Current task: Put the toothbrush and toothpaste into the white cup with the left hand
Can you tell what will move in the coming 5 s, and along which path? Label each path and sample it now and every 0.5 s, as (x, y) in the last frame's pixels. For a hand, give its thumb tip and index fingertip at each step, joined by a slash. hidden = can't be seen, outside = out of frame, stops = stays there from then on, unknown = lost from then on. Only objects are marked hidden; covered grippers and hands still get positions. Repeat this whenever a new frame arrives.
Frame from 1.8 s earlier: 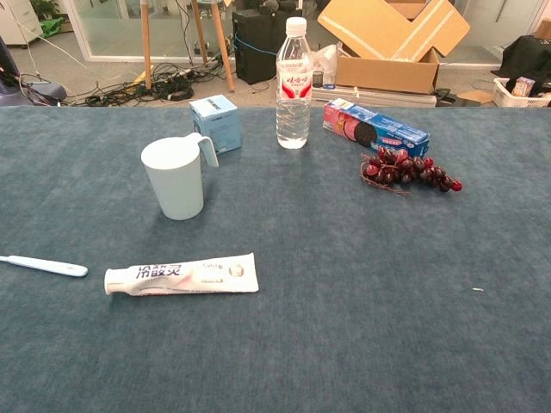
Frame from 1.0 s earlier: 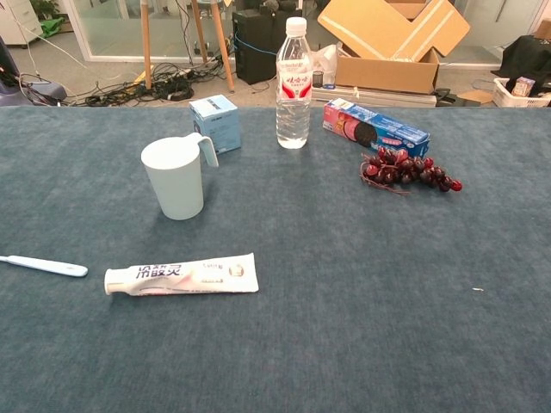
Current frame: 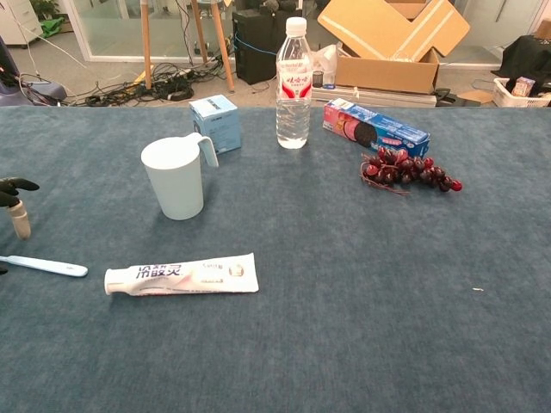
light blue toothbrush: (26, 262) (26, 262) (26, 262) (31, 258) (31, 245) (16, 201) (14, 136) (35, 110) (57, 118) (73, 124) (90, 133)
five-fingered robot hand: (5, 271)/(25, 237) (22, 275)/(32, 250) (22, 267)/(23, 253) (23, 264)/(20, 255) (21, 255)/(12, 248) (6, 211)/(3, 200) (1, 146)/(0, 131) (23, 118)/(18, 104) (50, 125)/(43, 112) (73, 133)/(68, 121) (98, 144)/(94, 132)

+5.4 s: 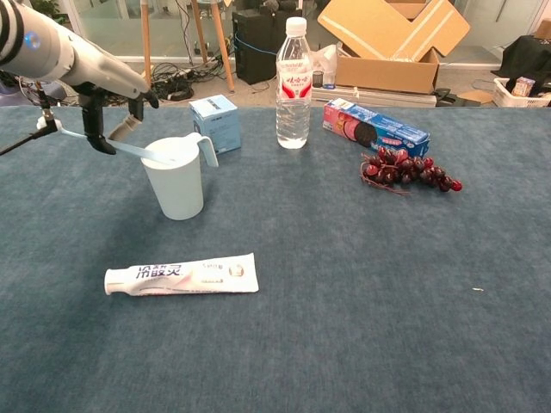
light blue toothbrush: (107, 142) (138, 145) (164, 150) (170, 150) stops
five-fingered robot hand: (114, 152)/(112, 140) (135, 150)/(147, 136) (139, 138)/(177, 115) (125, 146)/(166, 114) (85, 195)/(115, 166) (109, 227)/(124, 200) (126, 242)/(136, 211) (134, 223)/(136, 191) (141, 249)/(150, 209) (142, 268)/(153, 228) (143, 280)/(154, 243)

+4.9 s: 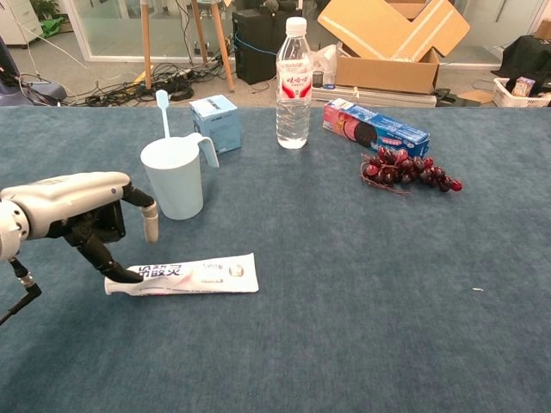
white toothpaste tube: (182, 276) (182, 276) (182, 276) (182, 276) (181, 274) (172, 267) (144, 251) (108, 230) (85, 205) (60, 167) (41, 128)
five-fingered robot hand: (141, 279)/(152, 241) (152, 287)/(158, 252) (153, 292)/(157, 259) (152, 293)/(149, 264) (151, 291)/(143, 265) (143, 281)/(134, 256) (118, 259)/(110, 233) (86, 234)/(79, 207) (63, 207)/(57, 180) (33, 164)/(29, 137) (9, 120)/(7, 92)

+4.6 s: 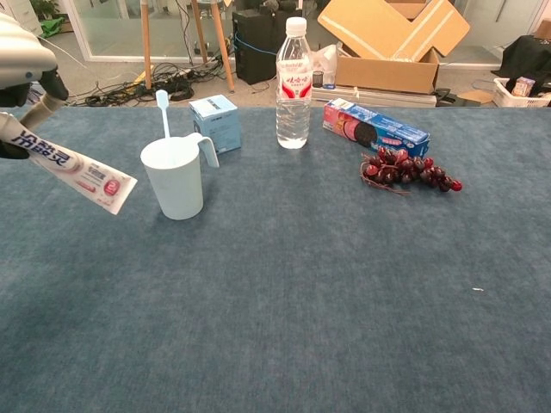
light blue toothbrush: (170, 150) (170, 150) (170, 150) (170, 150) (170, 150) (171, 149) (175, 149) (175, 150) (179, 151) (193, 151) (199, 152)
white toothpaste tube: (54, 158) (38, 120) (65, 87) (98, 90) (124, 105) (139, 122) (149, 135) (151, 143) (159, 154) (172, 159) (176, 160)
white cup with handle: (176, 176) (176, 176) (176, 176) (176, 176) (176, 176) (177, 176) (178, 176) (176, 177) (180, 177) (192, 177) (195, 178)
five-fingered robot hand: (27, 155)/(22, 128) (4, 112)/(4, 83) (33, 78)/(30, 46) (69, 82)/(67, 51) (98, 96)/(98, 68) (114, 112)/(116, 85) (123, 122)/(127, 97) (124, 128)/(130, 104) (134, 137)/(141, 115) (150, 143)/(161, 121) (156, 145)/(170, 127)

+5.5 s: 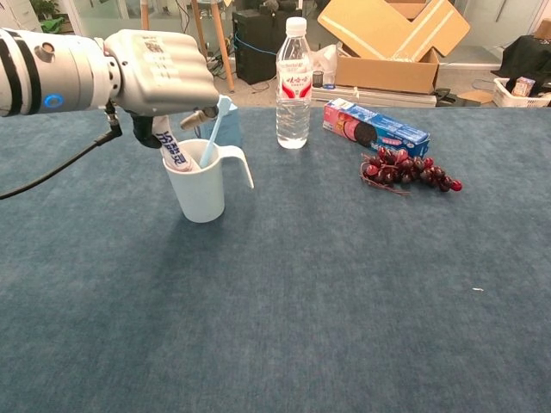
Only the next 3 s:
light blue toothbrush: (207, 155) (214, 156) (222, 156) (219, 151) stops
white toothpaste tube: (180, 161) (188, 163) (198, 162) (205, 157) stops
white cup with handle: (200, 180) (207, 181) (216, 182) stops
five-fingered robot hand: (160, 145)/(182, 126) (168, 150)/(192, 130) (177, 150)/(201, 128) (174, 148)/(204, 122) (171, 141)/(203, 114) (138, 126)/(171, 89) outside

